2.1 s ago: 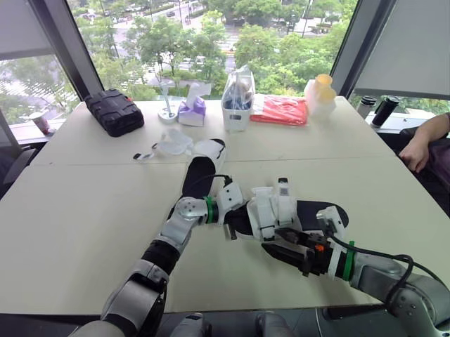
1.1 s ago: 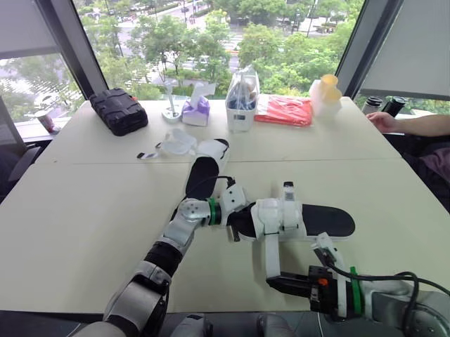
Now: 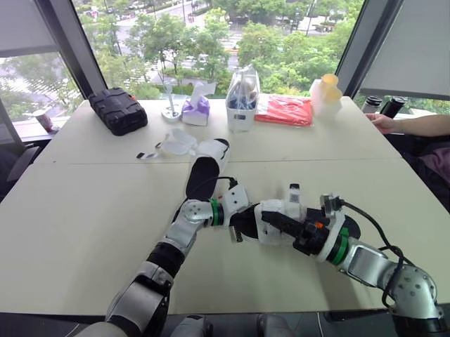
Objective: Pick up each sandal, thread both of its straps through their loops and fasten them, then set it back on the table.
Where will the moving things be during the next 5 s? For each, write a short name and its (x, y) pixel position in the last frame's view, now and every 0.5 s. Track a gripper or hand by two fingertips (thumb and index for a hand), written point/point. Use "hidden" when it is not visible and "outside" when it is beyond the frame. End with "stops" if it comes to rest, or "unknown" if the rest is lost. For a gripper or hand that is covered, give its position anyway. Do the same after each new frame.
white sandal with black insole: (298, 223) (298, 223) (298, 223) (298, 223) (298, 223) (298, 223) (297, 223) (292, 220) (316, 193) (340, 166) (346, 171)
white sandal with black insole: (207, 173) (205, 173) (207, 172) (207, 172) (207, 172) (207, 172) (205, 172) (200, 172) (198, 172) (196, 171) (192, 171)
left gripper: (259, 221)/(259, 225) (257, 222)/(257, 225) (259, 222)/(259, 225) (259, 222)/(259, 225) (260, 222)/(260, 225) (261, 222)/(261, 225) (245, 206)/(244, 209) (224, 209)/(223, 211) (226, 196)/(225, 199) (229, 184)/(228, 186) (229, 183)/(228, 185)
right gripper: (262, 216)/(262, 213) (275, 185)/(283, 182) (258, 203)/(265, 188) (260, 195)/(267, 189) (263, 197)/(271, 190) (262, 209)/(275, 187) (317, 204)/(320, 202) (286, 214)/(294, 211) (310, 180)/(316, 178) (333, 146)/(338, 145) (339, 143)/(345, 139)
hand on the left: (370, 115)/(366, 115) (368, 115)/(364, 115) (372, 116)/(368, 116) (370, 114)/(365, 114) (370, 114)/(366, 113) (371, 115)/(366, 115) (369, 112)/(365, 112) (365, 113)/(360, 114) (362, 110)/(358, 111) (360, 107)/(356, 107) (355, 104)/(351, 105)

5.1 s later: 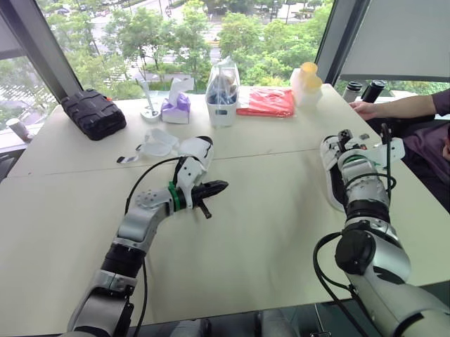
white sandal with black insole: (346, 174) (349, 176) (353, 178) (352, 178) (351, 177) (352, 178) (356, 179) (356, 180) (356, 180) (349, 178) (349, 178)
white sandal with black insole: (191, 171) (193, 172) (198, 172) (197, 172) (196, 172) (201, 184) (214, 216) (218, 230) (217, 229) (214, 229) (213, 229)
left gripper: (229, 183)/(228, 185) (211, 173)/(217, 181) (189, 126)/(192, 140) (193, 132)/(196, 143) (197, 139)/(200, 146) (209, 159)/(210, 164) (232, 201)/(230, 205) (246, 206)/(236, 220) (195, 198)/(197, 231) (169, 157)/(188, 159) (186, 168)/(196, 170)
right gripper: (340, 144)/(345, 140) (326, 166)/(335, 164) (249, 191)/(271, 188) (249, 189)/(270, 187) (248, 187)/(270, 185) (254, 196)/(274, 191) (267, 221)/(283, 209) (271, 237)/(286, 220) (269, 244)/(281, 223) (269, 230)/(270, 227) (259, 236)/(260, 232)
hand on the left: (354, 104)/(349, 105) (354, 106)/(349, 107) (359, 110)/(354, 110) (359, 109)/(354, 110) (359, 109)/(354, 110) (360, 109)/(356, 110) (365, 112)/(360, 113) (365, 112)/(360, 113) (365, 112)/(360, 113) (358, 110)/(353, 111) (357, 110)/(352, 112)
hand on the right: (447, 140)/(444, 151) (448, 143)/(445, 152) outside outside outside (449, 150)/(446, 158) outside outside outside (448, 148)/(444, 158) (448, 149)/(444, 158)

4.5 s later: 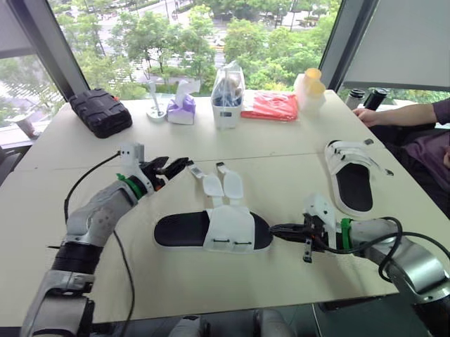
left gripper: (169, 157)/(188, 159) (186, 168)/(196, 170) (202, 180)/(203, 182) (211, 168)/(212, 170) (220, 162)/(220, 164) (237, 162)/(237, 165) (231, 196)/(231, 198) (221, 187)/(221, 190) (181, 157)/(187, 172) (169, 167)/(182, 177) (191, 185)/(199, 190)
right gripper: (269, 230)/(270, 227) (259, 236)/(260, 232) (250, 241)/(250, 237) (248, 239)/(248, 235) (248, 238)/(248, 235) (248, 239)/(248, 235) (249, 236)/(249, 232) (249, 235)/(249, 232) (249, 233)/(249, 230) stops
hand on the left: (358, 110)/(353, 111) (357, 110)/(352, 112) (356, 111)/(352, 112) (358, 113)/(353, 114) (359, 114)/(354, 115) (360, 117)/(356, 117) (361, 117)/(356, 118) (361, 118)/(358, 119) (361, 120)/(358, 121) (360, 122)/(356, 123) (357, 122)/(353, 123)

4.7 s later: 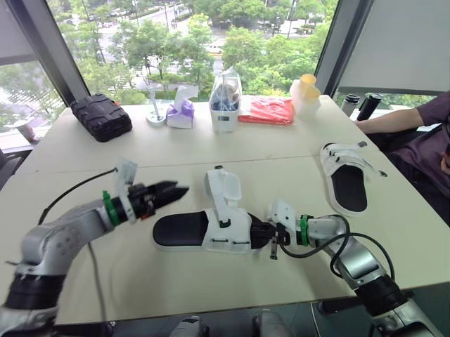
left gripper: (178, 183)/(189, 188) (199, 187)/(206, 192) (220, 192)/(223, 195) (230, 195)/(230, 197) (228, 208)/(228, 210) (232, 216)/(232, 218) (231, 215)/(231, 217) (229, 219)/(229, 221) (225, 221)/(225, 223) (223, 225)/(223, 227) (224, 228)/(224, 231)
hand on the left: (358, 121)/(354, 123) (357, 122)/(353, 123) (355, 123)/(351, 123) (354, 123)/(350, 124) (354, 122)/(350, 123) (353, 121)/(348, 121) (352, 121)/(347, 121) stops
hand on the right: (446, 154)/(442, 163) (446, 155)/(441, 160) (446, 156)/(440, 157) (445, 156)/(439, 156) (446, 156)/(440, 155) (445, 155)/(438, 155) (444, 155)/(437, 154) stops

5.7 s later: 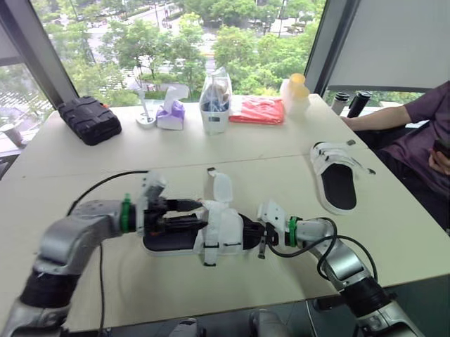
left gripper: (202, 204)/(208, 223) (196, 251)/(201, 275) (213, 259)/(214, 265) (216, 242)/(216, 244) (216, 220)/(216, 222) (216, 198)/(216, 200) (224, 185)/(229, 199) (237, 198)/(238, 213) (242, 211)/(242, 216) (246, 201)/(245, 205) (226, 178)/(225, 180)
hand on the right: (439, 152)/(431, 151) (437, 151)/(429, 150) (436, 150)/(428, 149) (436, 150)/(427, 148) (435, 149)/(426, 148) (435, 149)/(425, 147) stops

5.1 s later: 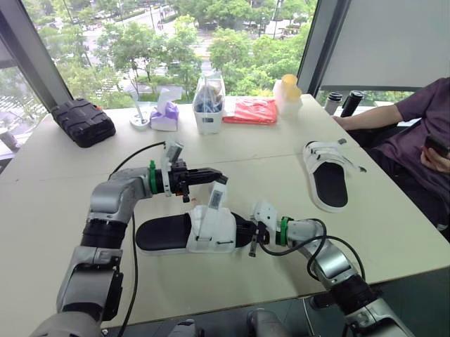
left gripper: (221, 173)/(221, 176) (210, 180)/(210, 183) (198, 187)/(199, 190) (192, 187)/(195, 193) (189, 159)/(201, 173) (194, 175)/(204, 196) (189, 154)/(203, 172) (203, 153)/(212, 164) (222, 159)/(224, 164) (229, 164)/(229, 166) (229, 164)/(229, 166)

